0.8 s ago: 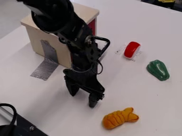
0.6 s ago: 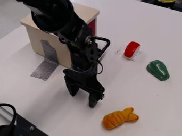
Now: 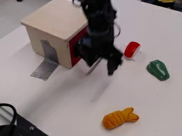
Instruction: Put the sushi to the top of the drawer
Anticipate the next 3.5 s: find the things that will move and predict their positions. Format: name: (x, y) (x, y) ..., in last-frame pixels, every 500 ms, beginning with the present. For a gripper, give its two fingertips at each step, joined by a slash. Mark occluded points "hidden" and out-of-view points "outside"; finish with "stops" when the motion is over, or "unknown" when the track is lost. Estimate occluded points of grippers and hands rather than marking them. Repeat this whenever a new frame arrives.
red and white sushi: (132, 51) (132, 51) (132, 51) (131, 48) (124, 30) (105, 15) (82, 17) (64, 18)
black robot gripper: (90, 66)/(110, 75) (107, 46)/(125, 53) (117, 48)/(135, 55) (123, 48)/(137, 54) (119, 33)/(131, 36) (100, 18)/(113, 21) (76, 19)/(92, 23) (57, 20)/(75, 24)

